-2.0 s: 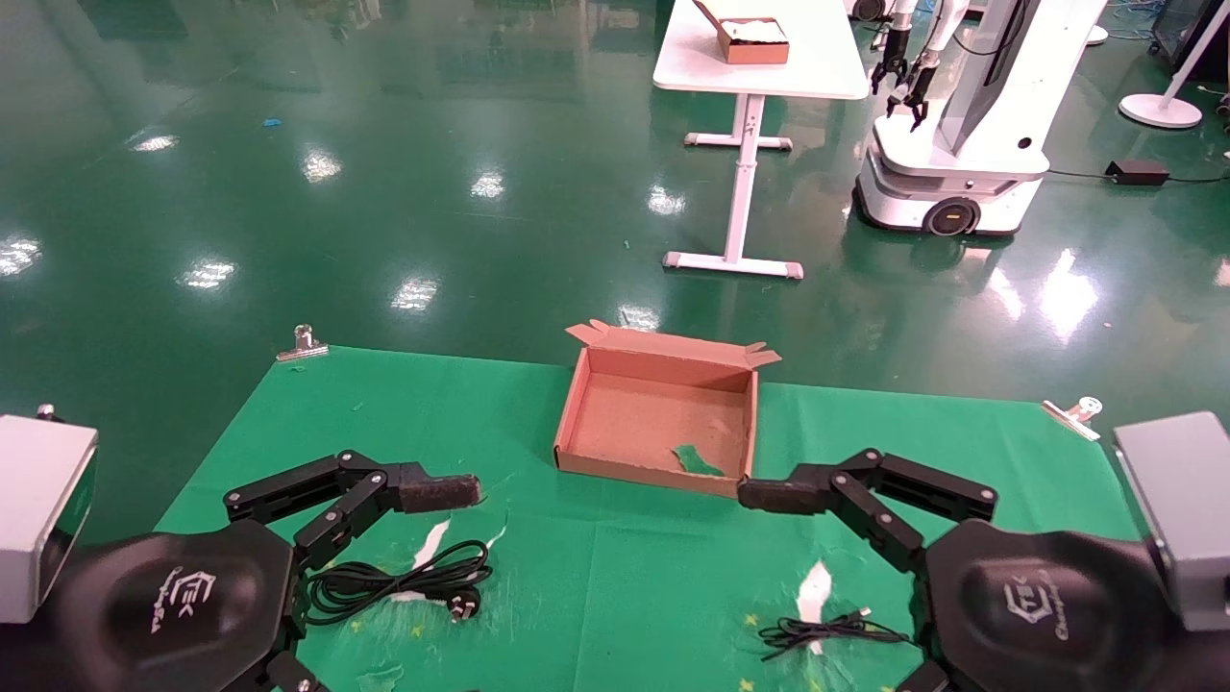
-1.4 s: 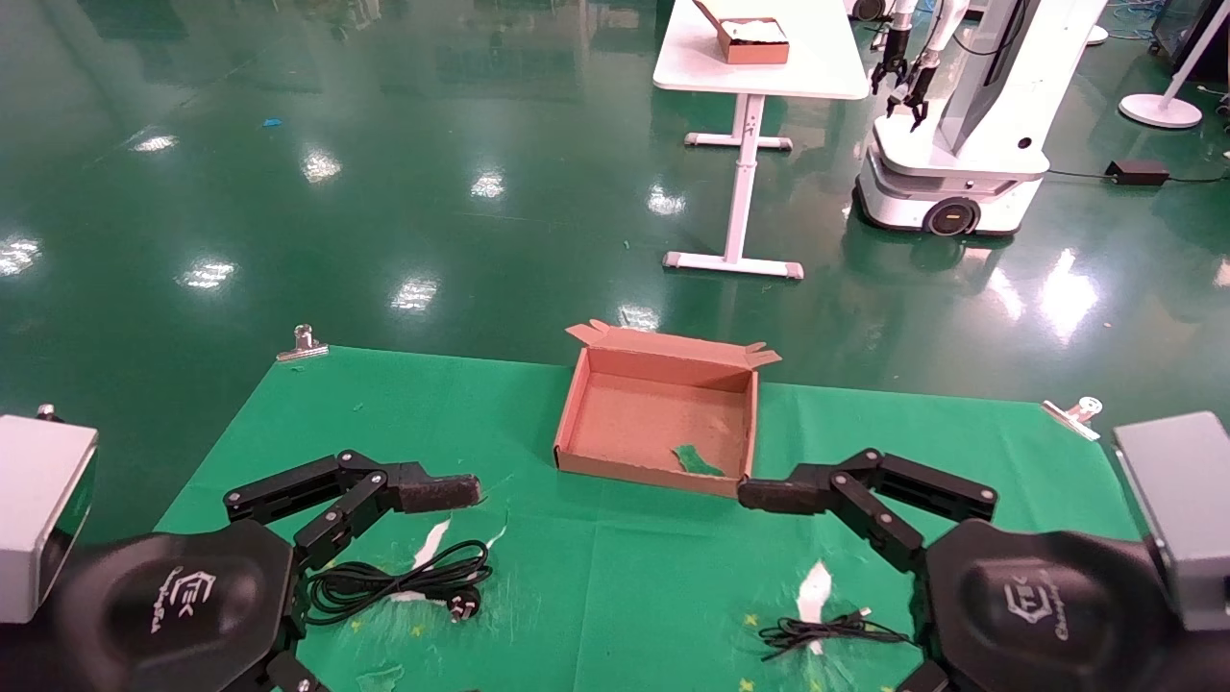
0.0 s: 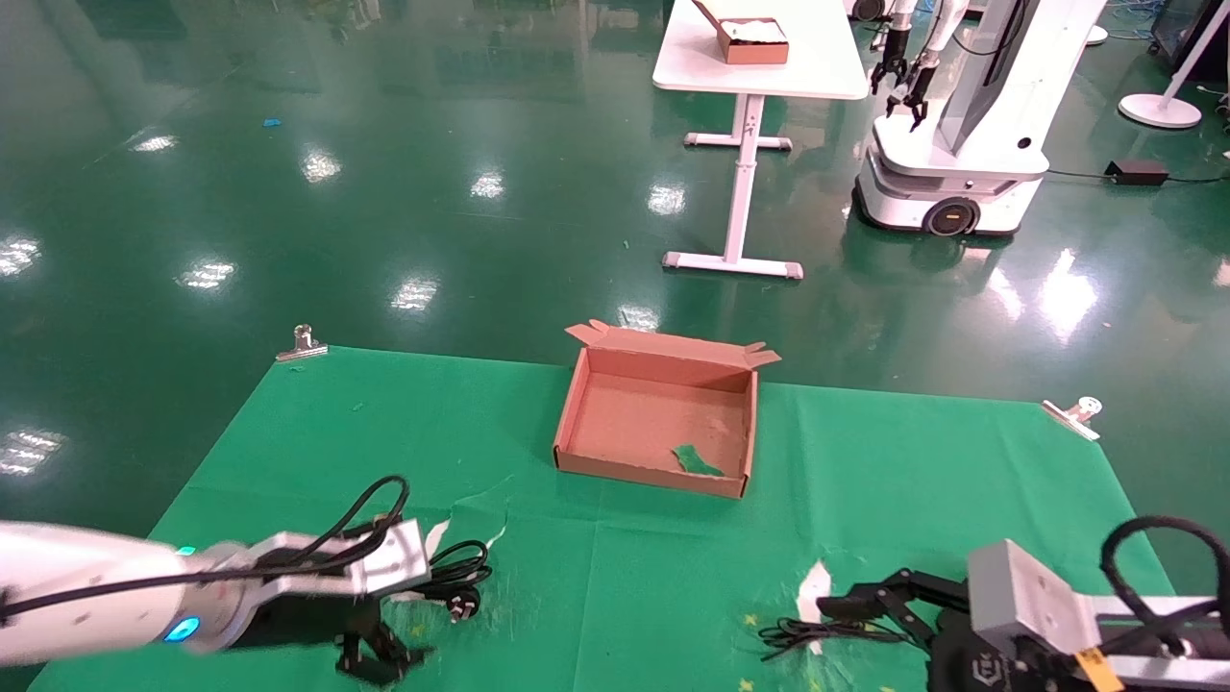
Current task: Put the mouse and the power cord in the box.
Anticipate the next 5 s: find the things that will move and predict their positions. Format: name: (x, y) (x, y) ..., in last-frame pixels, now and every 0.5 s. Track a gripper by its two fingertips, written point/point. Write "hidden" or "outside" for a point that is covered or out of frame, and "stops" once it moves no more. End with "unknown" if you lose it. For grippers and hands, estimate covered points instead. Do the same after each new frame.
black coiled power cord: (394, 582) (394, 582) (394, 582) (394, 582) (394, 582) (394, 576) (395, 566) (396, 556) (416, 513) (442, 462) (467, 411)
black wired mouse: (980, 611) (980, 611) (980, 611) (980, 611) (980, 611) (980, 611) (980, 611) (980, 611) (982, 600) (985, 587) (988, 573)
robot's left gripper: (423, 645)/(414, 567) (402, 598)/(390, 527) (397, 594)/(387, 525) (398, 593)/(387, 524) (398, 593)/(387, 524) (398, 590)/(388, 527) (400, 580)/(393, 536) (400, 567)/(397, 550) (398, 561)/(396, 551) (396, 522)/(394, 512) (488, 419)/(485, 409)
robot's right gripper: outside/(830, 610) outside/(840, 613) outside/(859, 651) (845, 671)/(844, 587) (825, 650)/(823, 573) (824, 648)/(822, 574) (821, 641)/(819, 583) (816, 626)/(816, 599) (815, 616)/(815, 608) (824, 546)/(824, 540) (856, 470)/(857, 464)

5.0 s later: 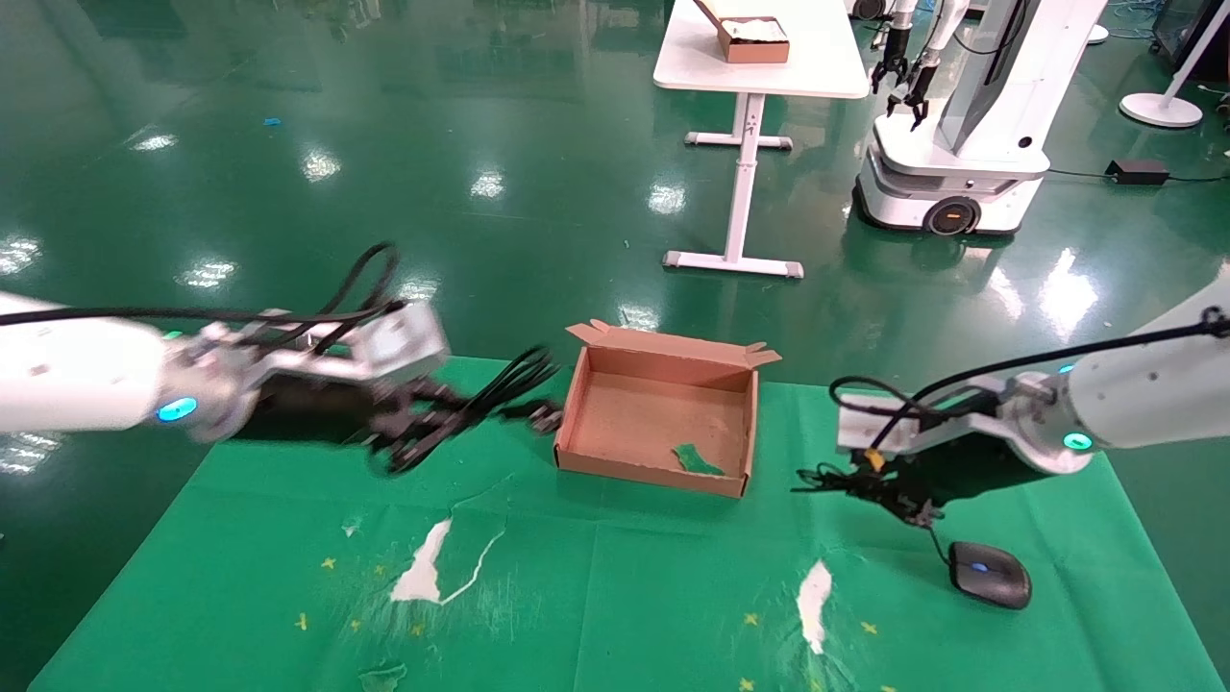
black coiled power cord: (467, 411) (667, 378) (680, 410) (662, 450) stops
black wired mouse: (988, 573) (954, 524) (956, 497) (871, 442) (786, 450) (732, 436) (687, 417) (667, 402) stops
robot's left gripper: (488, 419)/(485, 409) (646, 377)/(645, 367) (661, 396)/(661, 386) (602, 366)/(598, 348) (377, 331)/(351, 294) (343, 341)/(303, 289) (343, 343)/(299, 288) (343, 343)/(299, 288) (344, 343)/(300, 288) (343, 343)/(300, 288) (370, 391)/(325, 341)
robot's right gripper: (856, 470)/(857, 464) (915, 401)/(916, 395) (942, 380)/(943, 374) (849, 337)/(850, 331) (715, 347)/(714, 341) (623, 342)/(622, 337) (682, 423)/(682, 418) (692, 431)/(692, 419) (676, 463)/(679, 426) (647, 505)/(667, 443) (647, 517)/(679, 438)

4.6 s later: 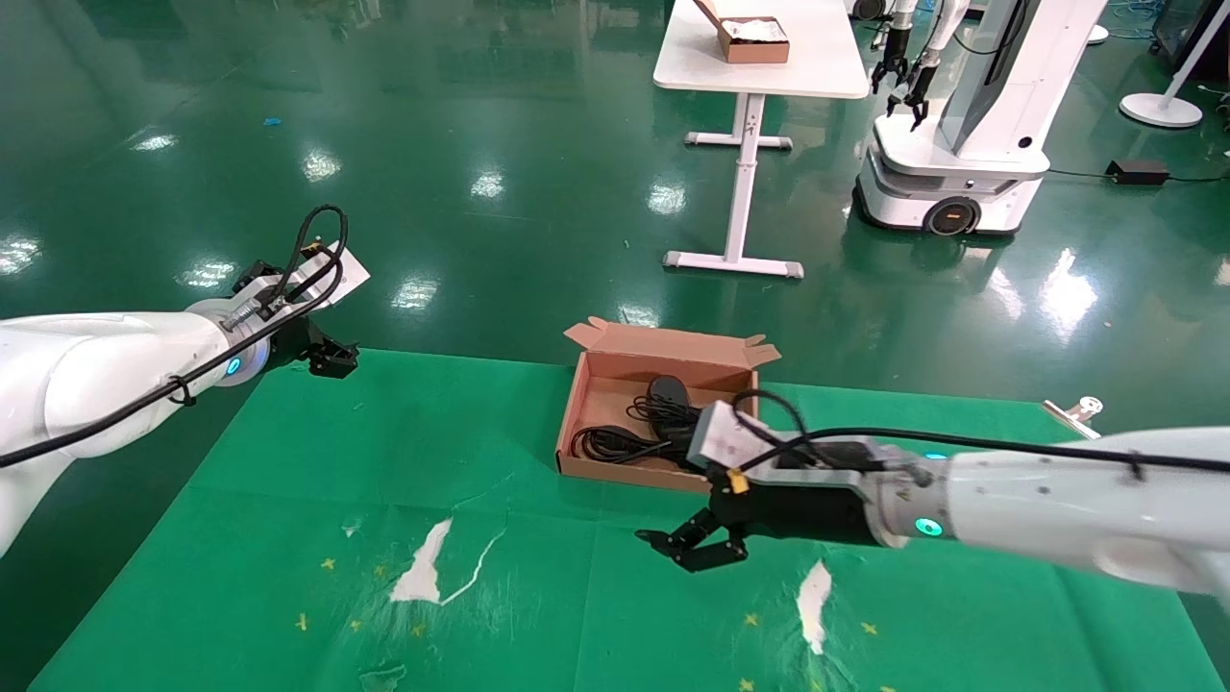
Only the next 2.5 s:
robot's left gripper: (344, 343)/(300, 288) (384, 413)/(339, 365) (464, 493)/(420, 450) (517, 520)/(478, 467) (511, 576)/(487, 473) outside/(453, 533)
robot's right gripper: (644, 509)/(667, 443) (652, 519)/(684, 437) (702, 574)/(728, 454) (750, 662)/(760, 496) stops

